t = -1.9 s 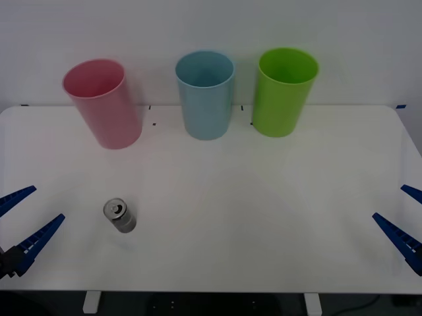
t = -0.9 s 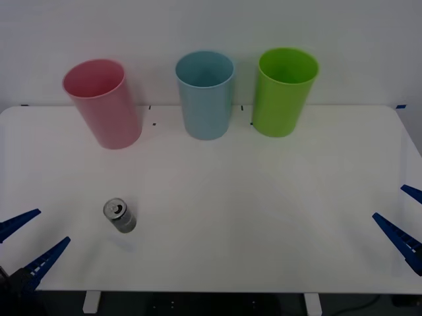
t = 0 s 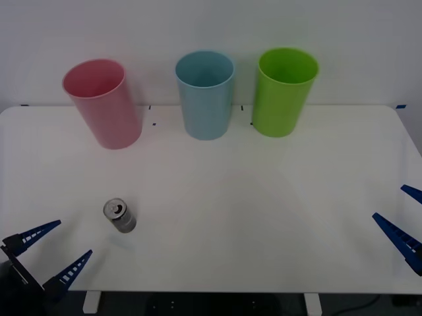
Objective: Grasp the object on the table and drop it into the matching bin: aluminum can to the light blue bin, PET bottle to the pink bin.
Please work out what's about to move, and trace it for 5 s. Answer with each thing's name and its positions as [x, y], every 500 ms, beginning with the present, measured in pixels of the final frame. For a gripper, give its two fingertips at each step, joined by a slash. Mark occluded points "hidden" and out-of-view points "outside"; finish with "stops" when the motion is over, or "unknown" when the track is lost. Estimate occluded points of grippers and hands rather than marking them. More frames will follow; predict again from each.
aluminum can: [120, 215] [120, 215] [120, 215] [120, 215] [120, 215] [120, 215] [120, 215] [120, 214] [121, 207] [122, 186] [123, 153]
robot's left gripper: [89, 252]/[60, 224] [101, 249]/[74, 222] [115, 242]/[87, 217] [127, 233]/[100, 211] [139, 224]/[111, 204] [145, 220]/[117, 200] [142, 218]/[120, 202] [132, 210]/[129, 208] [132, 203]/[129, 201] [139, 184]/[137, 182] [126, 151]/[124, 149]

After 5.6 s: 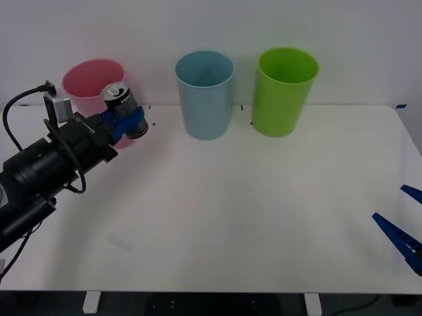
aluminum can: [125, 111] [139, 78] [158, 53] [181, 38] [188, 32] [197, 33] [201, 32] hidden hidden hidden hidden
robot's left gripper: [140, 106]/[137, 105] [154, 73]/[151, 73] [170, 50]/[168, 50] [190, 34]/[187, 34] [194, 26]/[191, 26] [206, 29]/[203, 29] [216, 30]/[198, 28] [227, 30]/[191, 27] [222, 33]/[187, 31] [195, 44]/[164, 41] [166, 73]/[136, 67]

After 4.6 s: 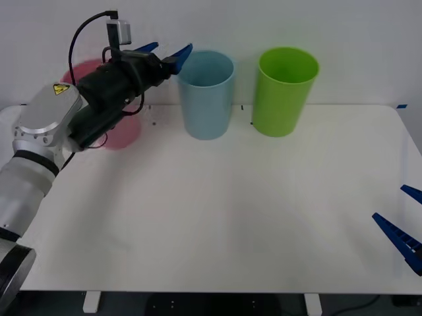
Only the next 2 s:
robot's left gripper: [189, 47]/[158, 44] [161, 82]/[130, 74] [124, 130]/[95, 112] [91, 168]/[64, 144] [73, 183]/[45, 159]

